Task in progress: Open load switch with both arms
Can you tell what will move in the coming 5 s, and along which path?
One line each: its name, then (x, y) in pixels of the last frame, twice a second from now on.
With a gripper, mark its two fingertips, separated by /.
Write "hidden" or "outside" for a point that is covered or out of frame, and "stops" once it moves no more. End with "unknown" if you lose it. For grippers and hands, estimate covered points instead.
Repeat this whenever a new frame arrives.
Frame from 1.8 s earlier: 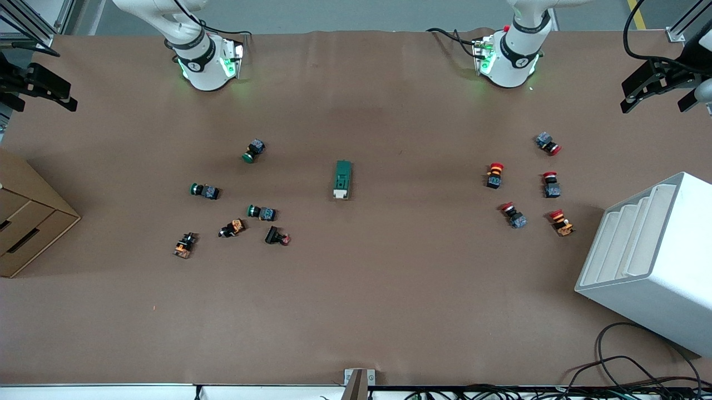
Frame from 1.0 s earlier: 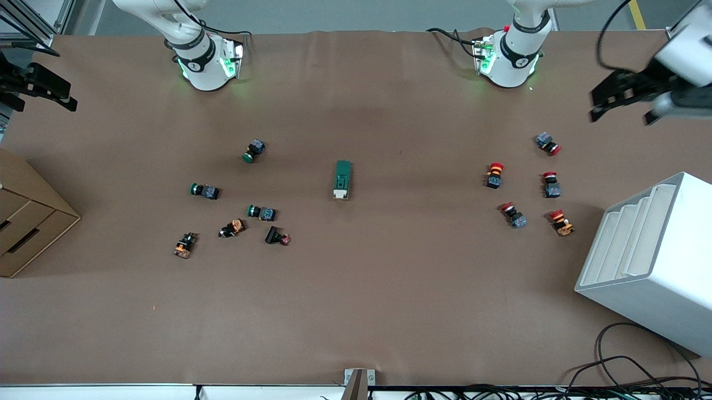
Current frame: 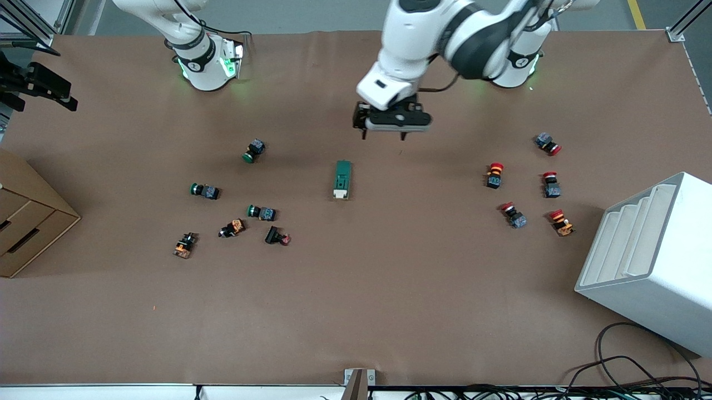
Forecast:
robot's left gripper: (364, 137)/(400, 137) (337, 140)/(368, 139) (326, 145)/(354, 146) (330, 157)/(357, 160) (334, 161)/(361, 164) stops
robot's right gripper: (25, 107)/(74, 106) (25, 107)/(74, 106) (25, 107)/(74, 106) (25, 107)/(74, 106) (25, 107)/(74, 106) (34, 118)/(81, 117) (111, 187)/(151, 187) (207, 179)/(240, 196) (295, 186)/(316, 210) (320, 189)/(332, 215) (330, 178)/(340, 205)

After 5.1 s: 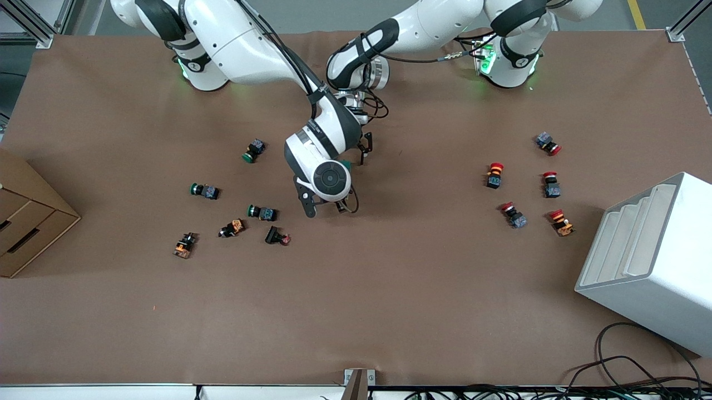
robot's left gripper: (335, 163)/(361, 165) (335, 163)/(361, 165) (335, 163)/(361, 165) (336, 163)/(362, 165) (336, 163)/(363, 165) (336, 163)/(363, 164) (336, 163)/(363, 164) (336, 163)/(363, 164) (337, 164)/(363, 164) (323, 158)/(353, 154) (341, 173)/(379, 165)
robot's right gripper: (329, 175)/(340, 201) (328, 161)/(339, 188) (326, 152)/(337, 178) (325, 149)/(337, 175) (327, 146)/(339, 172) (330, 143)/(342, 169) (330, 142)/(342, 167) (329, 145)/(342, 171) (283, 165)/(306, 188) (169, 180)/(206, 192) (71, 189)/(112, 190)

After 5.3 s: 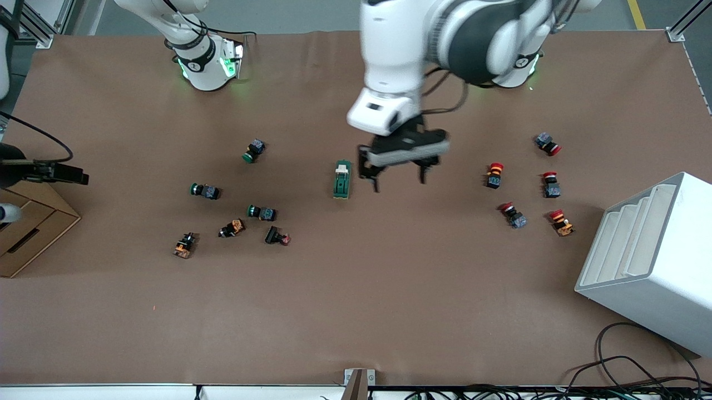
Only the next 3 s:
robot's left gripper: (376, 189)/(419, 181) (463, 199)/(511, 194) (564, 161)/(618, 166) (588, 129)/(639, 133) (609, 117)/(659, 120) stops
robot's right gripper: (44, 178)/(86, 180) (38, 174)/(82, 174) (43, 180)/(87, 179) (54, 171)/(97, 169) (38, 148)/(84, 146) (35, 128)/(82, 125) (27, 118)/(75, 116)

